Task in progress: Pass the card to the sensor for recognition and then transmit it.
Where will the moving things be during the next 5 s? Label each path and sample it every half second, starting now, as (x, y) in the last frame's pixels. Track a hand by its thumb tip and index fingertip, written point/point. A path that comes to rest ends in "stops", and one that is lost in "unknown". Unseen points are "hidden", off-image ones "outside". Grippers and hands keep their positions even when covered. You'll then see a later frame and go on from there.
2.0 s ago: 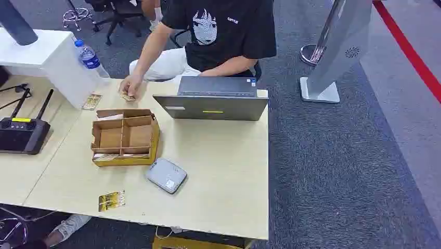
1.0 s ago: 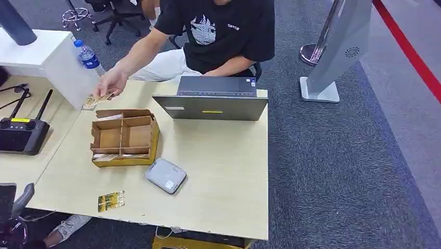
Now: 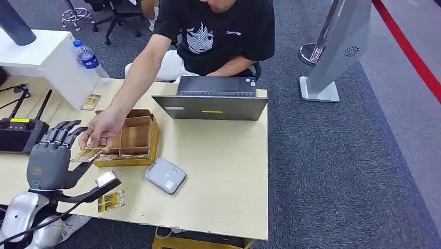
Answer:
yellow printed card: (88, 154) (108, 159) (128, 163) (138, 173) (143, 177) (144, 178) (146, 178) (136, 168) (109, 143) (100, 117) (95, 104)
robot hand: (93, 159)/(87, 129) (111, 164)/(107, 142) (129, 168)/(127, 155) (141, 175)/(140, 166) (145, 180)/(146, 171) (147, 180)/(147, 172) (148, 181)/(148, 172) (137, 171)/(137, 163) (111, 145)/(108, 137) (102, 138)/(96, 119) (113, 152)/(106, 119)
human hand: (93, 146)/(82, 148) (122, 111)/(114, 114) (150, 76)/(146, 80) (151, 77)/(147, 80) (150, 79)/(146, 82) (146, 80)/(141, 84) (141, 81)/(136, 86) (132, 92)/(125, 97) (115, 118)/(107, 120) (106, 111)/(95, 112) (98, 97)/(89, 99)

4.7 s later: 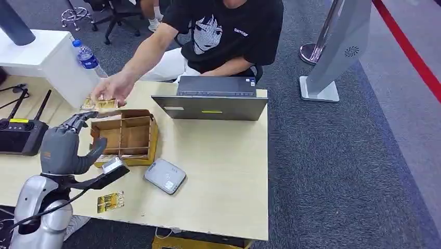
yellow printed card: (101, 105) (91, 102) (88, 104) (89, 103) (89, 103) (89, 103) (89, 103) (89, 103) (90, 102) stops
yellow printed card: (135, 156) (135, 156) (135, 156) (135, 156) (135, 156) (135, 156) (135, 156) (135, 155) (135, 148) (124, 130) (104, 103)
robot hand: (104, 140)/(96, 113) (119, 160)/(113, 124) (122, 171)/(122, 132) (122, 173)/(123, 135) (127, 172)/(129, 134) (132, 171)/(134, 133) (135, 171)/(137, 135) (134, 167)/(137, 138) (130, 154)/(131, 139) (118, 133)/(117, 126) (97, 107)/(97, 100)
human hand: (105, 99)/(92, 101) (93, 96)/(87, 98) (88, 98)/(83, 99) (87, 103)/(81, 105) (88, 105)/(81, 106) (88, 107)/(82, 107) (89, 108)/(82, 107) (88, 108)/(82, 107) (88, 107)/(83, 105) (92, 98)/(83, 98) (101, 86)/(87, 89)

